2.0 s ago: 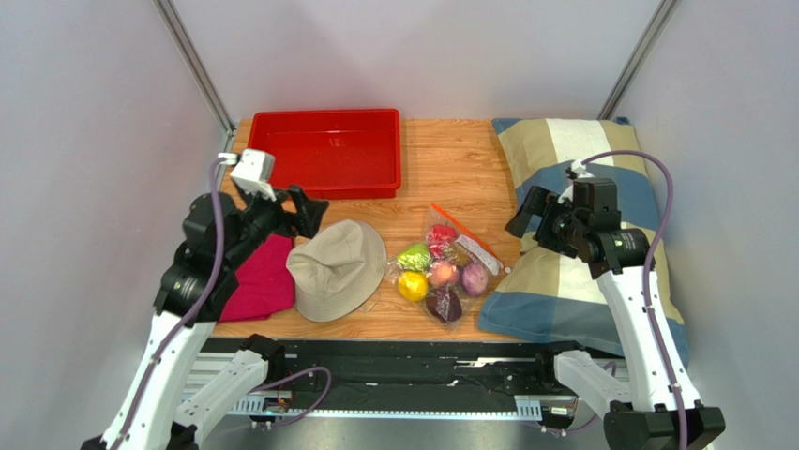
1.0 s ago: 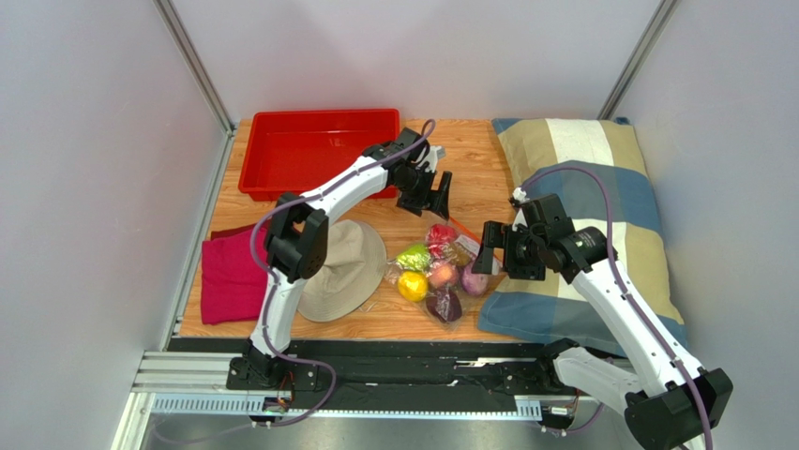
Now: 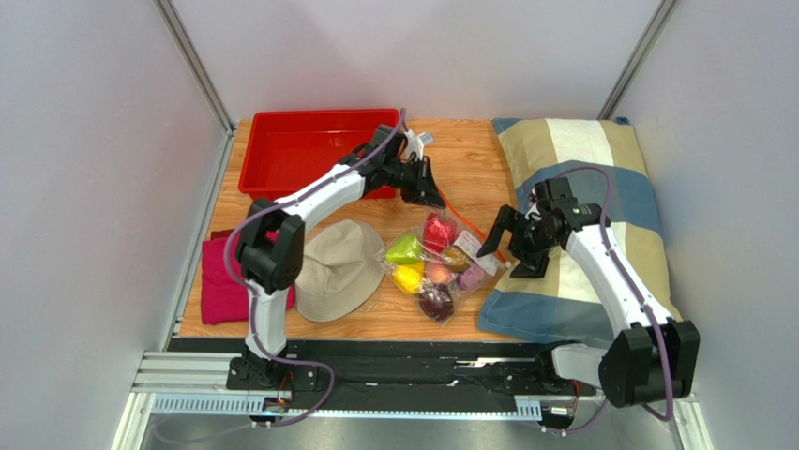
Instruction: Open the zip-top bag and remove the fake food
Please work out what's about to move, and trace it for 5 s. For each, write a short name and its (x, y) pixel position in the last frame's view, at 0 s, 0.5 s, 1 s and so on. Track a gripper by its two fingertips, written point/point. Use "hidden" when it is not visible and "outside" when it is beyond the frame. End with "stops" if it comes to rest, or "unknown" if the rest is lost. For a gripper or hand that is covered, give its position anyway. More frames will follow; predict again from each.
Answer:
clear zip-top bag with orange zipper: (442, 262) (442, 254) (442, 252) (443, 254) (462, 263) (463, 268) (455, 264) (448, 258) (450, 254) (451, 252) (448, 259)
small red fake fruit: (434, 243) (447, 242) (464, 245) (470, 249) (477, 251) (476, 250) (461, 252) (449, 253) (447, 254) (447, 253) (439, 257)
purple fake onion: (471, 277) (468, 274) (465, 273) (467, 274) (492, 264) (494, 258) (486, 258) (486, 258) (492, 257) (491, 252) (485, 257)
brown fake kiwi: (454, 258) (449, 263) (446, 268) (447, 273) (473, 277) (478, 277) (471, 274) (465, 274) (466, 274) (466, 270) (462, 276)
red fake bell pepper: (439, 231) (439, 231) (439, 235) (442, 243) (450, 263) (449, 276) (440, 274) (431, 268) (429, 264) (427, 262) (422, 269)
green fake pear: (404, 249) (402, 244) (401, 243) (402, 247) (426, 276) (434, 296) (430, 296) (426, 290) (430, 285) stops
yellow fake lemon: (408, 277) (407, 268) (406, 264) (407, 266) (442, 283) hidden hidden hidden (447, 285) (448, 279) hidden
dark purple fake fruit: (436, 302) (432, 293) (431, 288) (432, 287) hidden hidden hidden hidden (494, 270) (498, 261) (497, 263)
robot's left gripper: (446, 207)/(446, 207) (455, 215)/(455, 215) (453, 213)/(453, 213) (455, 218)/(455, 218) (427, 210)/(443, 226) (455, 226)/(471, 244) (468, 239)/(468, 239) (449, 236)/(449, 236) (457, 235)/(457, 235) (454, 230)/(457, 235) (474, 232)/(474, 232)
robot's right gripper: (479, 255)/(510, 274) (490, 234)/(514, 267) (491, 250)/(507, 283) (494, 250)/(507, 280) (508, 240)/(508, 240) (485, 226)/(485, 226) (477, 211)/(492, 225) (482, 209)/(500, 214) (484, 217)/(491, 214) (484, 215)/(484, 215) (474, 224)/(476, 222)

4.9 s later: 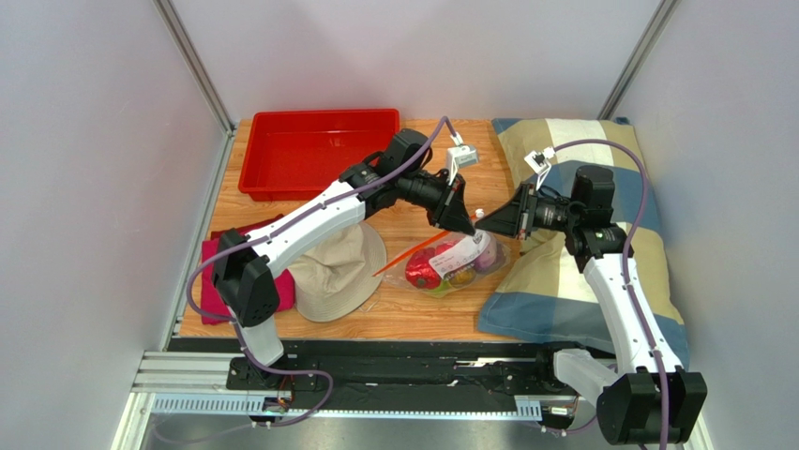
clear zip-top bag with orange zipper: (447, 259) (452, 260) (453, 262) (454, 261) (453, 259) (451, 254) (458, 247) (462, 238) stops
small red fake fruit: (441, 257) (431, 256) (431, 256) (432, 256) (430, 256) (432, 254) (460, 254) (463, 243) stops
purple fake onion: (486, 256) (482, 264) (481, 265) (482, 265) (482, 263) (480, 254) (481, 232) (470, 220) stops
red fake bell pepper: (423, 269) (417, 264) (417, 264) (418, 265) (417, 264) (419, 263) (440, 271) (458, 258) (466, 255) stops
green fake pear: (437, 284) (431, 282) (432, 283) (434, 285) (436, 285) (439, 284) (457, 287) (468, 277) stops
robot's left gripper: (474, 232)/(474, 232) (471, 234)/(471, 234) (467, 234)/(469, 237) (471, 223)/(474, 232) (477, 222)/(477, 222) (459, 222)/(459, 222) (429, 262)/(429, 262) (437, 277)/(437, 277) (455, 273)/(455, 273) stops
robot's right gripper: (475, 223)/(475, 223) (472, 228)/(475, 225) (469, 231)/(469, 231) (470, 230)/(470, 230) (469, 230)/(469, 230) (466, 213)/(466, 213) (466, 192)/(466, 192) (452, 175)/(455, 178) (460, 197)/(476, 203) (460, 211)/(479, 214) (458, 214)/(476, 215)

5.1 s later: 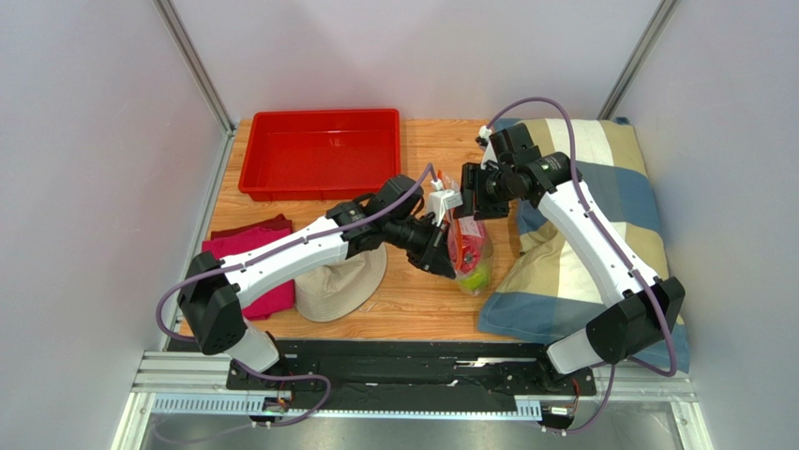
clear zip-top bag with orange zipper: (464, 238) (464, 239) (463, 241) (457, 237) (454, 238) (455, 238) (454, 241) (455, 247) (458, 251) (458, 255) (462, 261)
small red fake fruit: (469, 243) (469, 243) (468, 242) (465, 239) (466, 239) (467, 238) (464, 241) (462, 244) (464, 249) (462, 256) (463, 258)
red fake bell pepper: (466, 256) (464, 256) (459, 255) (452, 253) (449, 254) (451, 256) (449, 259) (449, 263) (449, 266) (449, 269) (452, 273)
green fake pear: (472, 275) (473, 277) (475, 276) (470, 275) (467, 275) (468, 277) (467, 279) (468, 281) (469, 282) (474, 284) (485, 285)
robot's left gripper: (455, 277)/(455, 277) (446, 264)/(461, 273) (433, 227)/(451, 231) (422, 228)/(422, 228) (406, 231)/(406, 231) (405, 231)/(405, 231) (437, 203)/(444, 208) (443, 230)/(455, 238) (432, 250)/(454, 267) (441, 255)/(464, 272) (448, 259)/(448, 259)
robot's right gripper: (455, 216)/(473, 217) (455, 224)/(455, 224) (455, 223)/(455, 223) (471, 224)/(471, 224) (483, 224)/(483, 224) (493, 225)/(493, 225) (480, 230)/(480, 230) (474, 232)/(474, 232) (473, 236)/(473, 236) (471, 243)/(471, 243) (470, 246)/(470, 246)

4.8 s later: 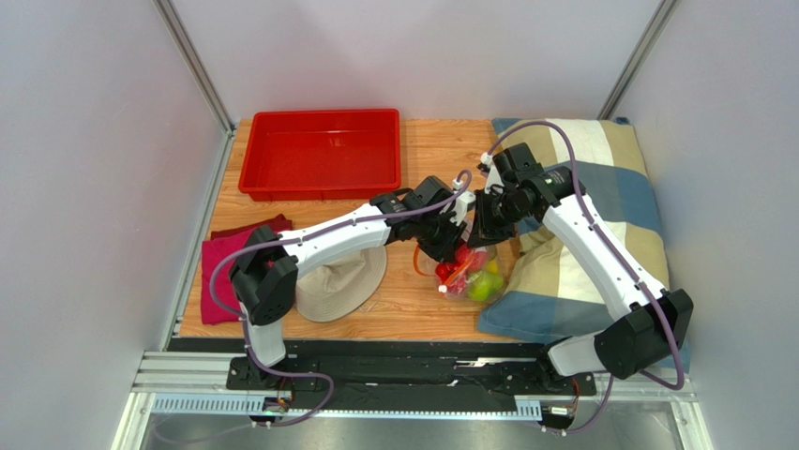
small red fake fruit: (463, 258) (463, 259) (463, 259) (447, 262) (454, 263) (459, 259) (454, 252) (443, 228) (432, 200) (371, 154) (358, 160)
brown fake kiwi: (487, 254) (487, 254) (487, 253) (470, 258) hidden hidden hidden (466, 283) (480, 281) stops
red fake bell pepper: (452, 273) (453, 274) (454, 274) (435, 277) (439, 277) (443, 276) (435, 273) (430, 260) (440, 259) stops
green fake pear: (484, 285) (485, 285) (486, 284) (467, 288) (467, 290) (468, 291) (463, 291) (441, 292) (454, 299) stops
yellow fake lemon: (491, 270) (492, 270) (492, 269) (474, 277) (470, 277) (472, 279) (471, 280) (457, 299) (473, 305) stops
robot's left gripper: (451, 259)/(453, 262) (445, 245)/(460, 257) (450, 256)/(468, 267) (443, 241)/(464, 255) (450, 240)/(472, 254) (462, 246)/(473, 252) (450, 241)/(463, 251) (433, 223)/(447, 231) (418, 199)/(435, 205) (359, 154)/(373, 147) (348, 163)/(368, 156)
robot's right gripper: (470, 245)/(470, 245) (468, 246)/(468, 246) (466, 239)/(466, 239) (449, 226)/(449, 226) (462, 231)/(462, 231) (474, 230)/(474, 230) (476, 235)/(476, 235) (483, 233)/(483, 233) (485, 238)/(485, 238) (478, 237)/(478, 237) (472, 237)/(472, 237)

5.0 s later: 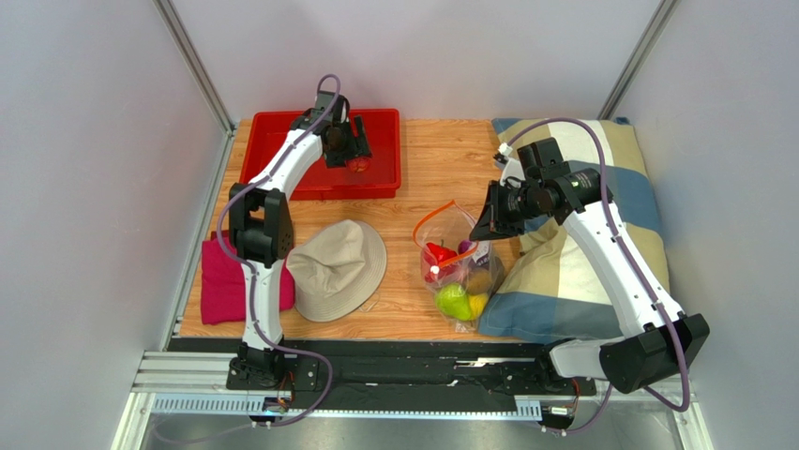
clear zip-top bag with orange zipper: (459, 263) (458, 263) (437, 257) (420, 255) (422, 257) (427, 258) (430, 259) stops
purple fake onion: (467, 249) (466, 250) (445, 241) (430, 240) (430, 240) (433, 238) (430, 227) (412, 198) (393, 170) (380, 170) hidden
brown fake kiwi: (479, 280) (478, 280) (461, 265) (442, 260) (442, 262) stops
red fake bell pepper: (438, 261) (437, 261) (419, 254) (402, 251) (402, 250) (406, 250) (409, 254) (411, 257) (413, 260) stops
green fake pear: (453, 300) (452, 300) (443, 289) (422, 288) (416, 287) (416, 286) (419, 289) (422, 291) (426, 293) stops
yellow fake lemon: (473, 305) (472, 305) (460, 288) (439, 283) (435, 285) (437, 287) (440, 289) (442, 290) stops
robot's left gripper: (346, 164)/(369, 156) (382, 169)/(393, 168) (442, 224)/(442, 224) (419, 224)/(435, 229) (421, 227)/(442, 234) (426, 233)/(452, 243) (426, 234)/(448, 243) (423, 216)/(441, 230) (377, 158)/(399, 151) (368, 175)/(391, 167) (367, 165)/(384, 163)
robot's right gripper: (472, 237)/(472, 237) (471, 237)/(471, 237) (452, 225)/(452, 225) (441, 234)/(441, 234) (447, 232)/(447, 232) (448, 233)/(448, 233) (451, 236)/(451, 236) (462, 240)/(462, 240) stops

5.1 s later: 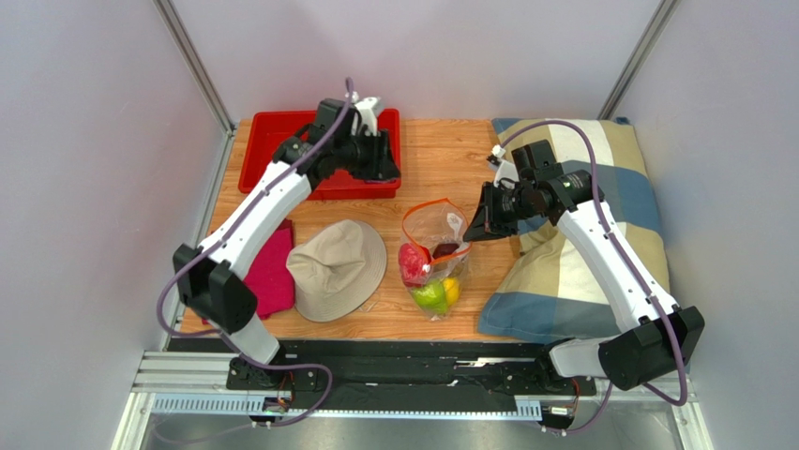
clear zip-top bag with orange zipper: (433, 256) (433, 256) (433, 264) (440, 268) (441, 269) (439, 266) (439, 263) (439, 263) (438, 263) (436, 268) (435, 273)
brown fake kiwi: (443, 268) (443, 268) (444, 267) (448, 269) (448, 267) (421, 230) (367, 164) (347, 177) hidden hidden (346, 180)
red fake bell pepper: (415, 263) (415, 263) (413, 270) (417, 268) (418, 271) (419, 275) (419, 274) (419, 274) (419, 274) (416, 279) (412, 284)
green fake pear: (429, 294) (429, 294) (432, 298) (433, 302) (437, 303) (438, 304) stops
robot's left gripper: (387, 174)/(401, 175) (442, 232)/(442, 232) (439, 256)/(455, 268) (439, 259)/(463, 277) (455, 260)/(461, 264) (425, 204)/(436, 211) (361, 162)/(374, 157) (343, 171)/(366, 163) (432, 211)/(434, 211) (428, 251)/(432, 252) (403, 263)/(428, 274)

